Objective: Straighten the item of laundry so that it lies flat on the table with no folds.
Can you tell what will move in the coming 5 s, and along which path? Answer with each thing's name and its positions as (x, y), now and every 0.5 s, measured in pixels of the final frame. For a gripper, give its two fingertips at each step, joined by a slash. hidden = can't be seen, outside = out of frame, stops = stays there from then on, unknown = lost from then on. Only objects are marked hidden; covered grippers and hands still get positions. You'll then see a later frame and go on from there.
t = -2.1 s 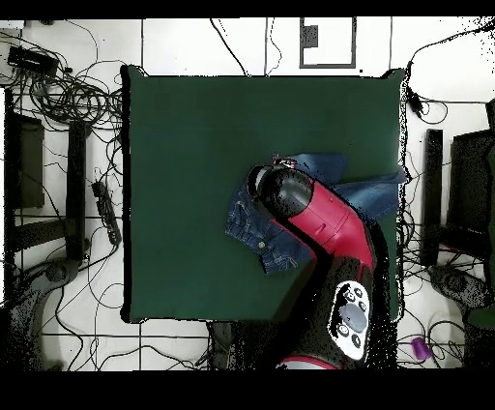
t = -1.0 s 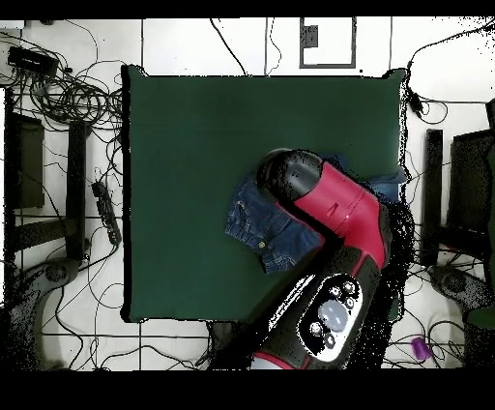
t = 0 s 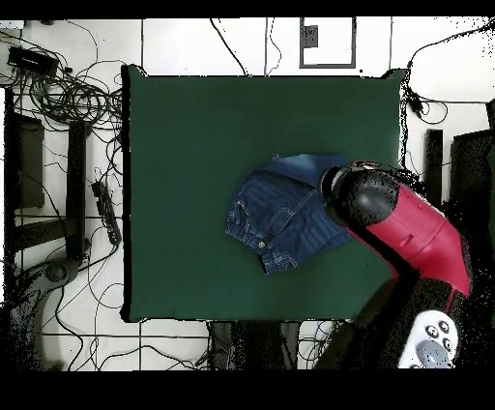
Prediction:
gripper: (371, 177)/(364, 194) (392, 159)/(387, 176) (360, 157)/(356, 173) (335, 151)/(332, 167) (324, 141)/(320, 157) (319, 139)/(314, 154) (307, 149)/(303, 164) (294, 158)/(291, 174) (277, 171)/(276, 187) (275, 182)/(276, 197) (289, 190)/(290, 205)

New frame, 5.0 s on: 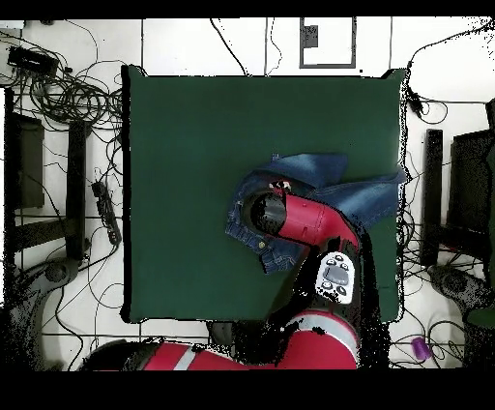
gripper: (289, 190)/(290, 205) (313, 185)/(314, 200) (327, 170)/(327, 185) (340, 157)/(338, 173) (348, 151)/(344, 166) (338, 143)/(334, 158) (322, 145)/(317, 160) (302, 167)/(299, 182) (290, 168)/(288, 184) (282, 171)/(281, 186) (287, 179)/(286, 193)

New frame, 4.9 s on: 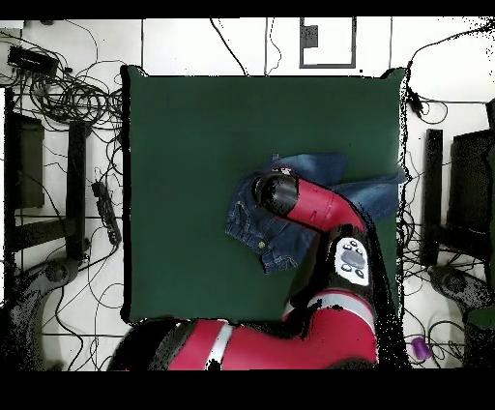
blue jeans: (302, 207) (302, 207) (302, 207) (302, 206) (302, 205) (304, 204) (305, 204) (305, 203) (304, 202) (301, 193) (298, 178)
gripper: (287, 178)/(286, 193) (289, 177)/(289, 191) (293, 169)/(294, 183) (301, 159)/(302, 174) (310, 150)/(311, 165) (324, 145)/(324, 160) (337, 145)/(337, 160) (333, 141)/(333, 155) (326, 130)/(327, 143) (302, 105)/(303, 116) (272, 79)/(272, 90)

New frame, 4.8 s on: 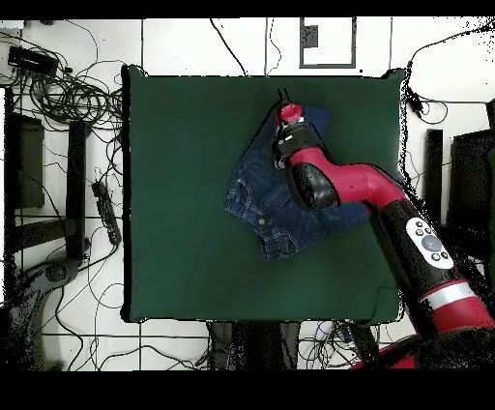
blue jeans: (299, 186) (297, 166) (294, 153) (293, 150) stops
gripper: (281, 87)/(283, 98) (258, 67)/(257, 78) (247, 58)/(245, 69) (240, 60)/(240, 72) (232, 46)/(232, 58) (209, 60)/(210, 67) (212, 109)/(216, 122) (264, 178)/(268, 193) (315, 184)/(317, 200) (325, 177)/(325, 193) (301, 171)/(300, 187)

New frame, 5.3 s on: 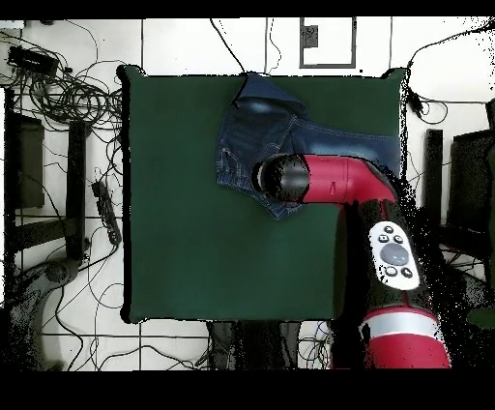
gripper: (286, 168)/(286, 184) (272, 172)/(270, 187) (265, 181)/(262, 196) (266, 181)/(262, 195) (267, 186)/(267, 186) (270, 186)/(270, 186) (269, 185)/(269, 185) (269, 186)/(269, 186) (275, 186)/(275, 186) (280, 178)/(275, 193) (282, 181)/(276, 196)

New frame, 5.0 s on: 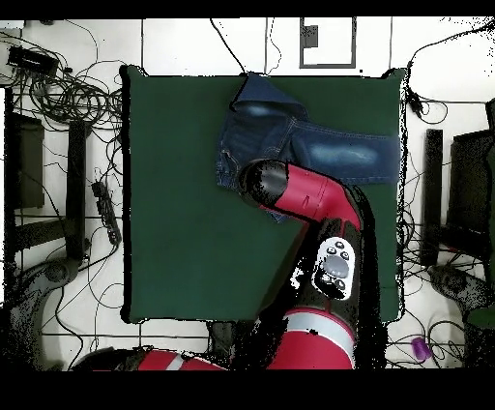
blue jeans: (291, 149) (291, 149) (291, 150) (291, 151) (291, 151) (291, 151) (289, 153) (288, 155) (287, 158) (284, 162) (280, 168)
gripper: (282, 182)/(276, 197) (281, 192)/(276, 205) (280, 198)/(279, 200) (280, 198)/(279, 200) (279, 198)/(279, 200) (274, 200)/(273, 201) (263, 205)/(263, 206) (258, 207)/(258, 208) (249, 208)/(248, 210) (233, 211)/(233, 212) (224, 219)/(223, 220)

